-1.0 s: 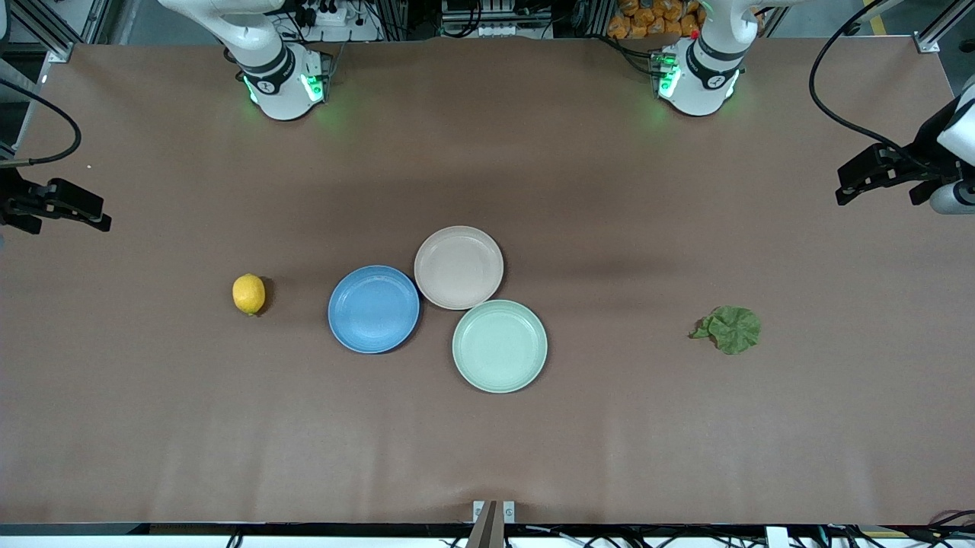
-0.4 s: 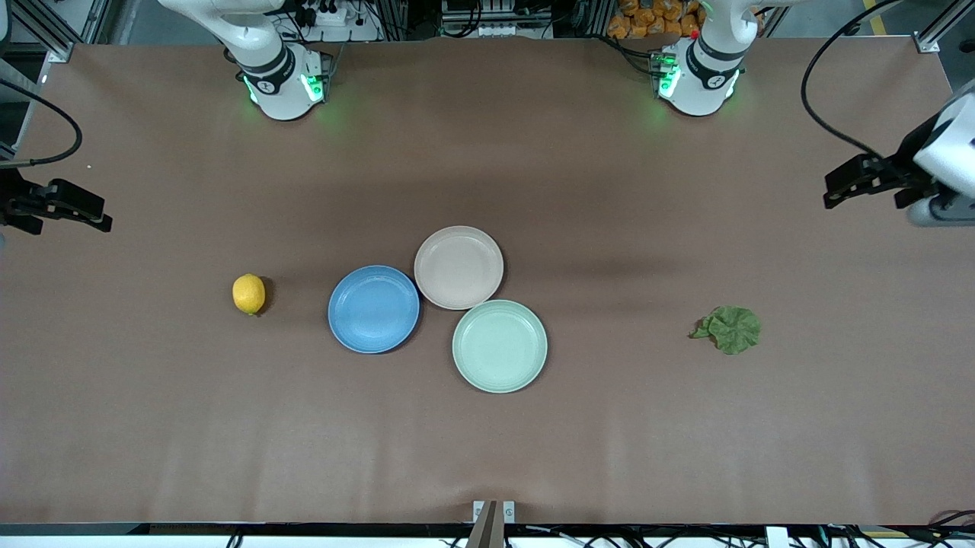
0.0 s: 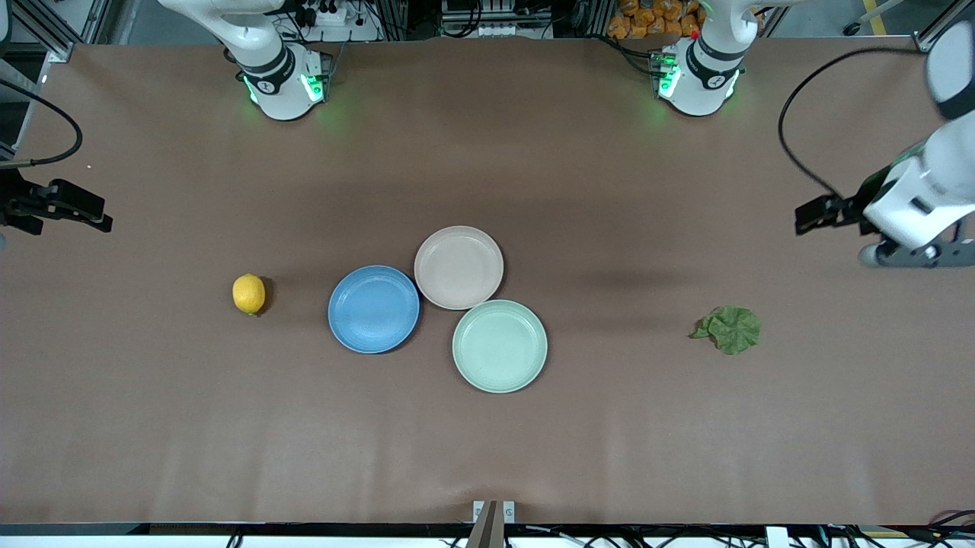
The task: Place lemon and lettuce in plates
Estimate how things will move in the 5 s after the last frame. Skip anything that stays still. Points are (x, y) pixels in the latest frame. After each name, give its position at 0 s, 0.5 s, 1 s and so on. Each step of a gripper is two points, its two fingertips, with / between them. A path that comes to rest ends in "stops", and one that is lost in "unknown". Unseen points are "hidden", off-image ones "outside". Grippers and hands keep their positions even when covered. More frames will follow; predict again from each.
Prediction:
green lettuce leaf: (728, 329) (728, 329) (728, 329) (728, 329) (728, 329) (728, 329) (729, 329) (717, 327) (674, 321) (629, 314) (561, 286)
robot's left gripper: (800, 230)/(858, 229) (764, 272)/(816, 272) (732, 306)/(778, 308) (722, 317)/(766, 320) (712, 321)/(754, 324) (707, 323)/(744, 326) (720, 325)/(726, 326) (726, 333)/(728, 333) (699, 327)/(701, 327) (628, 309)/(630, 309) (558, 281)/(560, 280)
robot's right gripper: (44, 229)/(108, 226) (45, 229)/(108, 226) (44, 229)/(108, 227) (72, 253)/(131, 250) (120, 289)/(171, 287) (168, 305)/(214, 303) (195, 302)/(237, 300) (217, 298)/(256, 298) (224, 300)/(262, 300) (225, 301)/(260, 300) (235, 301)/(258, 300)

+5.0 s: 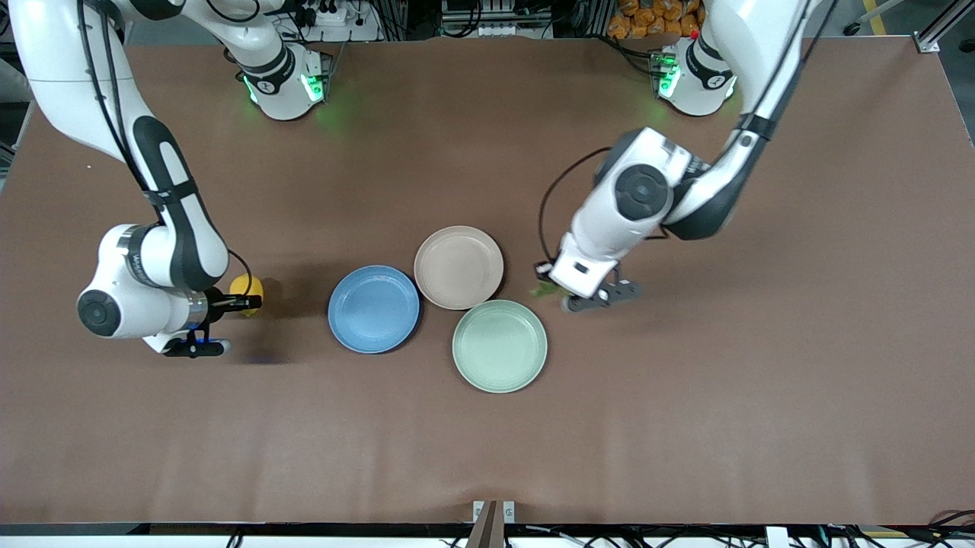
yellow lemon: (245, 294) (239, 297) (289, 296) (349, 298) (363, 302) (372, 313) stops
green lettuce leaf: (556, 285) (488, 266) (462, 262) (469, 260) stops
robot's left gripper: (554, 279)/(556, 278) (489, 258)/(491, 257) (459, 253)/(461, 252) (459, 259)/(483, 248) (521, 279)/(562, 260) (619, 289)/(670, 277) (713, 276)/(769, 269) (768, 248)/(828, 239) (801, 228)/(863, 219) (811, 225)/(875, 219) (815, 214)/(879, 208)
robot's right gripper: (234, 301)/(257, 300) (227, 306)/(253, 304) (279, 304)/(305, 303) (338, 307)/(363, 308) (352, 309)/(377, 310) (349, 307)/(387, 307) (334, 309)/(376, 309) (272, 288)/(324, 286) (222, 262)/(281, 259) (193, 257)/(254, 255) (179, 247)/(242, 245)

